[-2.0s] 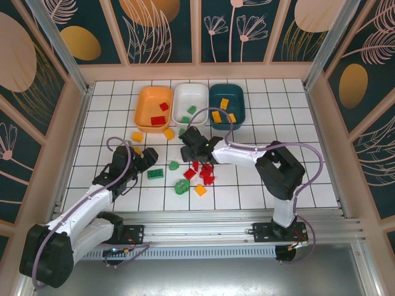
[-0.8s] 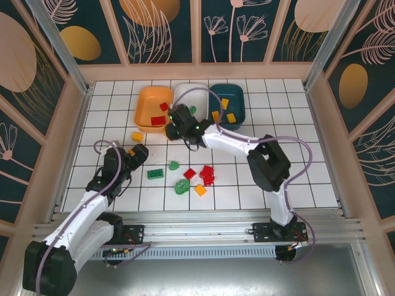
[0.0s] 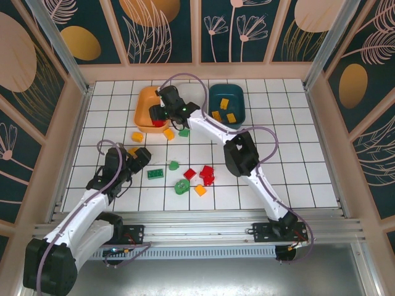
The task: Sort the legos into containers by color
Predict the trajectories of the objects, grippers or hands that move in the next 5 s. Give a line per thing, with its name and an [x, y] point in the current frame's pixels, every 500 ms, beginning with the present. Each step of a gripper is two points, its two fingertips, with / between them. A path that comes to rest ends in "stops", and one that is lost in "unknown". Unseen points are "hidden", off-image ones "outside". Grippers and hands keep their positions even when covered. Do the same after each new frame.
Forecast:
yellow rectangular brick: [169, 134] hidden hidden hidden hidden hidden [222, 118] hidden hidden [223, 117] [223, 117]
robot's left gripper: [131, 166]/[146, 153] [132, 158]/[146, 145] [137, 159]/[150, 148] [137, 159]/[150, 147] [138, 160]/[150, 149] [148, 157]/[163, 150] [141, 168]/[161, 161] [144, 175]/[163, 171] [148, 175]/[162, 174] [154, 155]/[167, 153] [183, 116]/[195, 117]
robot's right gripper: [153, 112]/[163, 110] [167, 133]/[178, 129] [165, 139]/[176, 134] [165, 136]/[171, 134] [172, 135]/[178, 132] [225, 110]/[232, 110] [223, 110]/[236, 110] [221, 117]/[235, 118] [223, 123]/[236, 123] [223, 123]/[235, 124] [224, 135]/[237, 136]

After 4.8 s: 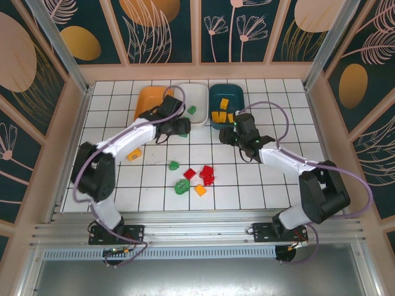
robot's left gripper: [172, 128]/[185, 127] [184, 108]/[197, 108] [177, 107]/[197, 107] [149, 159]/[169, 155] [146, 161]/[165, 156] [146, 161]/[165, 155] [147, 160]/[166, 155] [145, 159]/[165, 154] [142, 158]/[162, 153] [130, 161]/[147, 151] [133, 163]/[149, 153]
robot's right gripper: [223, 133]/[236, 134] [220, 141]/[233, 141] [210, 154]/[224, 153] [199, 161]/[213, 158] [200, 168]/[215, 169] [200, 164]/[211, 165] [196, 158]/[203, 158] [191, 157]/[202, 157] [190, 156]/[199, 155] [166, 129]/[175, 127] [158, 113]/[167, 111]

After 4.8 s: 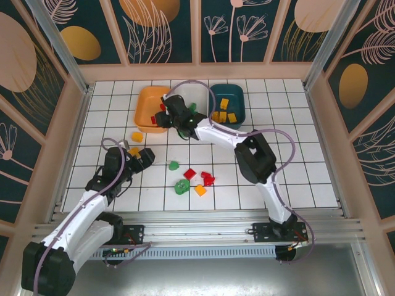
long yellow brick: [134, 154] hidden hidden hidden hidden hidden hidden hidden hidden [233, 112] [233, 112]
robot's left gripper: [134, 162]/[150, 153] [130, 163]/[147, 152] [123, 156]/[141, 144] [124, 158]/[140, 149] [127, 157]/[139, 151] [132, 153]/[143, 148] [175, 125]/[185, 121] [215, 107]/[224, 105] [224, 105]/[236, 103] [210, 105]/[226, 103] [134, 130]/[155, 127]
robot's right gripper: [159, 117]/[168, 115] [152, 108]/[164, 105] [173, 121]/[187, 118] [192, 135]/[206, 133] [198, 137]/[211, 136] [207, 134]/[219, 133] [235, 132]/[247, 135] [254, 138]/[265, 143] [253, 138]/[265, 144] [250, 137]/[261, 143] [234, 138]/[246, 142]

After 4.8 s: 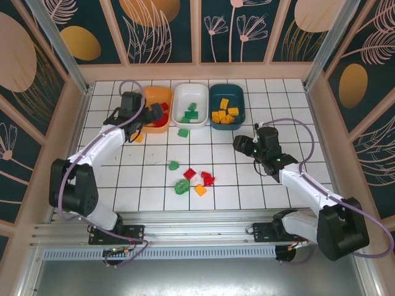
yellow square brick: [137, 137] hidden hidden hidden hidden hidden hidden hidden hidden [233, 99] [233, 99]
robot's left gripper: [139, 117]/[158, 110] [131, 134]/[152, 135] [129, 137]/[148, 140] [129, 136]/[144, 138] [134, 137]/[142, 138] [139, 140]/[147, 141] [198, 111]/[206, 111] [223, 110]/[231, 109] [222, 101]/[236, 101] [146, 131]/[165, 126] [127, 158]/[145, 149]
robot's right gripper: [237, 140]/[249, 144] [232, 135]/[244, 138] [232, 135]/[245, 138] [233, 135]/[245, 138] [234, 135]/[245, 138] [235, 134]/[247, 137] [245, 136]/[255, 141] [249, 135]/[259, 140] [238, 131]/[249, 136] [185, 136]/[201, 137] [179, 133]/[194, 134]

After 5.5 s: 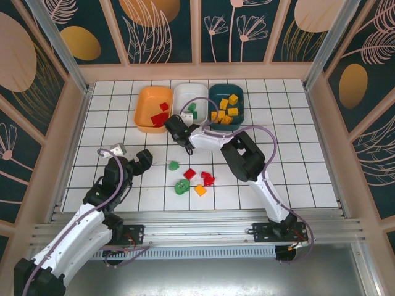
small rounded green brick: [174, 165] [174, 165] [174, 165] [174, 165] [174, 165] hidden hidden hidden hidden hidden [190, 117]
robot's left gripper: [129, 161]/[146, 152] [130, 161]/[147, 152] [142, 174]/[157, 164] [143, 164]/[157, 154] [125, 172]/[134, 156] [126, 173]/[135, 157] [126, 171]/[136, 155] [138, 167]/[149, 153] [155, 163]/[167, 152] [155, 162]/[168, 151] [152, 156]/[166, 146]
robot's right gripper: [181, 133]/[191, 133] [187, 140]/[195, 140] [187, 112]/[195, 112] [185, 109]/[198, 109] [170, 158]/[183, 149] [170, 169]/[181, 159] [171, 167]/[176, 162] [181, 135]/[187, 132] [185, 108]/[193, 107] [191, 110]/[203, 108] [203, 162]/[219, 161]

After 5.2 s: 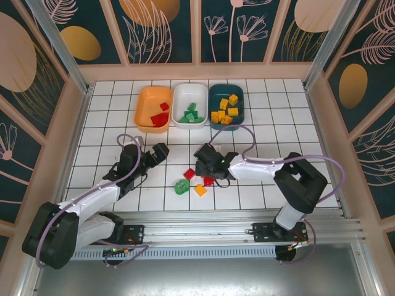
small red brick: [206, 175] hidden hidden hidden hidden hidden [147, 115] stops
robot's left gripper: [152, 157]/[166, 147] [150, 157]/[164, 148] [149, 158]/[163, 148] [144, 158]/[159, 148] [133, 162]/[147, 148] [132, 164]/[146, 150] [133, 162]/[147, 149] [140, 157]/[152, 148] [158, 160]/[173, 154] stops
robot's right gripper: [201, 168]/[215, 169] [200, 171]/[209, 171] [200, 169]/[208, 169] [196, 159]/[203, 159] [180, 131]/[187, 131] [158, 111]/[164, 110] [149, 109]/[161, 107] [184, 127]/[199, 123] [196, 177]/[213, 175] [203, 181]/[218, 180] [206, 176]/[215, 176]

